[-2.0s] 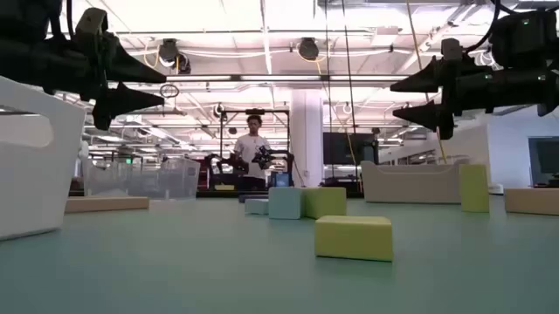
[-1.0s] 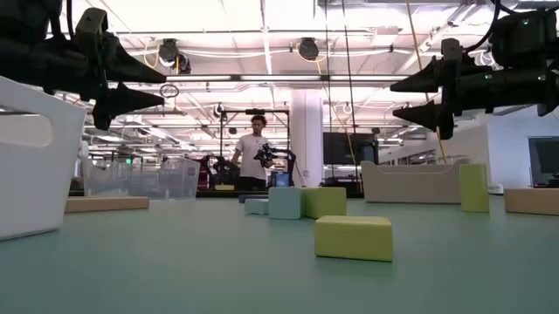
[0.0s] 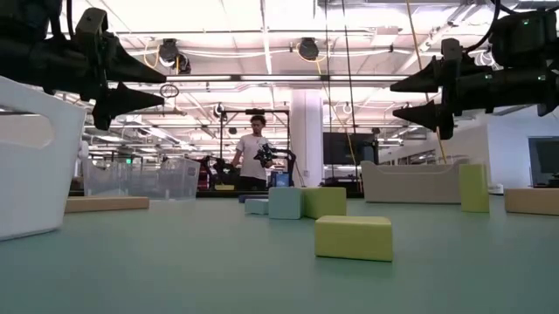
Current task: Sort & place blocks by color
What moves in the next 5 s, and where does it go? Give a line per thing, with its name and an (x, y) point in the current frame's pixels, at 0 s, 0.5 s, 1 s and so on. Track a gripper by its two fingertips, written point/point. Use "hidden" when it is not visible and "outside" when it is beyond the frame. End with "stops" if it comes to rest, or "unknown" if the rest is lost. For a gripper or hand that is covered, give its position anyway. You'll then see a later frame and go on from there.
robot's left gripper: (165, 99)/(167, 79) (166, 99)/(167, 79) (165, 99)/(167, 79) (166, 99)/(167, 79) (166, 99)/(167, 79) (166, 95)/(168, 75) (164, 41)/(161, 15) (180, 17)/outside (209, 31)/(217, 13) (209, 40)/(218, 24) (208, 41)/(218, 26)
robot's right gripper: (394, 100)/(397, 123) (394, 100)/(397, 123) (393, 101)/(398, 121) (395, 83)/(401, 108) (397, 34)/(399, 60) (376, 35)/(384, 56) (373, 27)/(381, 50) (370, 80)/(386, 94) (442, 105)/(453, 121) (467, 151)/(485, 158) (470, 180)/(484, 181)

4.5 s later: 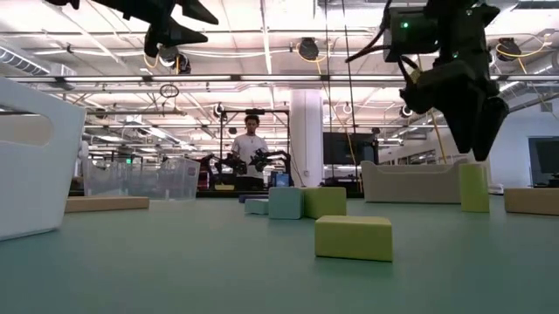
green cylinder block: (474, 188) (472, 185) (470, 182) (337, 92) (298, 37) (310, 54) (359, 126) (397, 148) hidden hidden hidden
thick wooden block: (535, 201) (535, 201) (535, 201) (535, 201) (535, 201) (535, 201) (535, 201) (535, 201) (535, 201) (535, 201) (484, 158)
robot's left gripper: (209, 40)/(218, 24) (208, 41)/(218, 26) (208, 41)/(218, 27) (207, 43)/(217, 29) (206, 43)/(217, 30) (206, 43)/(217, 30) (206, 45)/(216, 30) (206, 48)/(216, 33) (206, 50)/(216, 36) (205, 51)/(216, 37) (204, 57)/(215, 44)
robot's right gripper: (467, 151)/(485, 158) (470, 180)/(484, 181) (466, 176)/(471, 178) (333, 84)/(338, 94) (296, 31)/(298, 38) (304, 51)/(307, 57) (361, 130)/(366, 131) (399, 150)/(406, 150) (396, 146)/(414, 152) (469, 133)/(490, 143) (526, 178)/(556, 180)

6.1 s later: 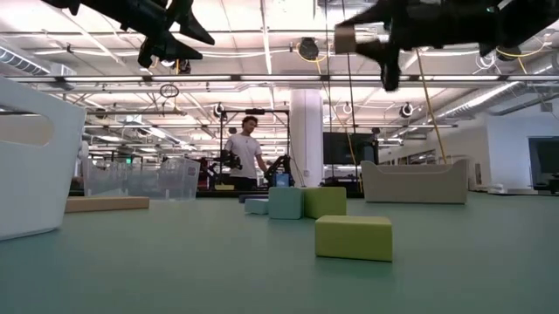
thick wooden block: (345, 39) (343, 23) (370, 17) (426, 23) hidden hidden hidden hidden hidden hidden hidden
robot's left gripper: (204, 57)/(215, 44) (204, 56)/(215, 45) (203, 62)/(214, 47) (204, 61)/(215, 44) (205, 52)/(215, 31) (205, 48)/(214, 25) (226, 10)/outside (258, 81)/(267, 71) (252, 153)/(258, 154) (270, 172)/(276, 175) (269, 198)/(273, 202)
robot's right gripper: (337, 26)/(337, 41) outside/(339, 8) outside/(338, 0) (463, 4)/(463, 35) outside outside outside outside/(400, 47) (340, 42)/(344, 77) (337, 67)/(344, 92) (339, 80)/(347, 102)

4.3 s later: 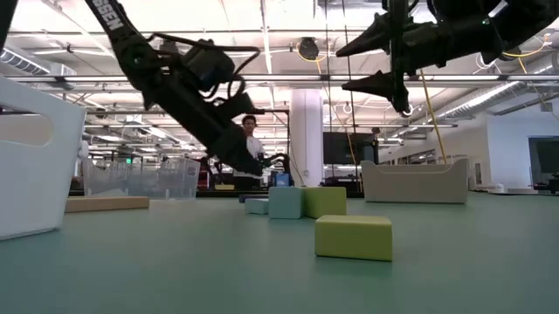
purple block: (261, 197) (261, 197) (261, 197) (282, 160) (282, 36) hidden (264, 42) (195, 107) (152, 153) (143, 187) (142, 194)
robot's left gripper: (257, 170)/(262, 173) (272, 192)/(275, 197) (267, 202)/(269, 204) (283, 161)/(286, 161) (286, 34)/(289, 28) outside (274, 24)/(277, 16) (187, 119)/(192, 118) (153, 159)/(162, 159) (161, 155)/(176, 154) (242, 111)/(249, 111)
robot's right gripper: (337, 58)/(343, 87) (338, 76)/(346, 98) (339, 80)/(347, 101) (339, 81)/(347, 101) (341, 87)/(350, 108) stops

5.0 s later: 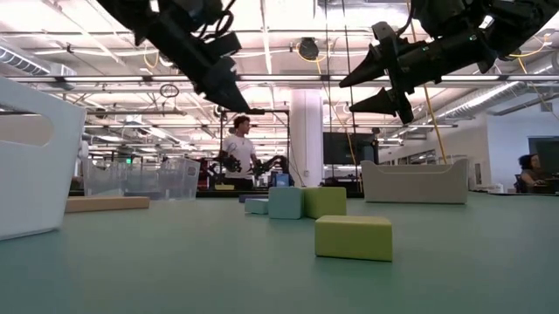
robot's left gripper: (242, 111)/(249, 111) (256, 165)/(262, 169) (250, 192)/(258, 198) (248, 195)/(252, 200) (252, 198)/(252, 198) (260, 183)/(264, 187) (251, 191)/(257, 194) (251, 199)/(258, 203) (252, 203)/(256, 204) (269, 129)/(273, 127) (277, 9)/(280, 1)

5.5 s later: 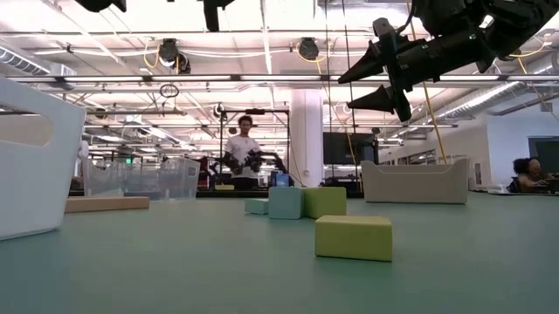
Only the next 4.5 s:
flat blue-purple block: hidden (208, 99) (188, 126) (155, 172) (141, 190) stops
robot's left gripper: outside (241, 66)/(246, 59) (168, 132)/(175, 132) (157, 138)/(172, 138) (180, 137)/(195, 132) (169, 136)/(179, 129) (92, 148)/(106, 142) (80, 180)/(98, 181) (91, 203)/(104, 208) (105, 203)/(114, 206)

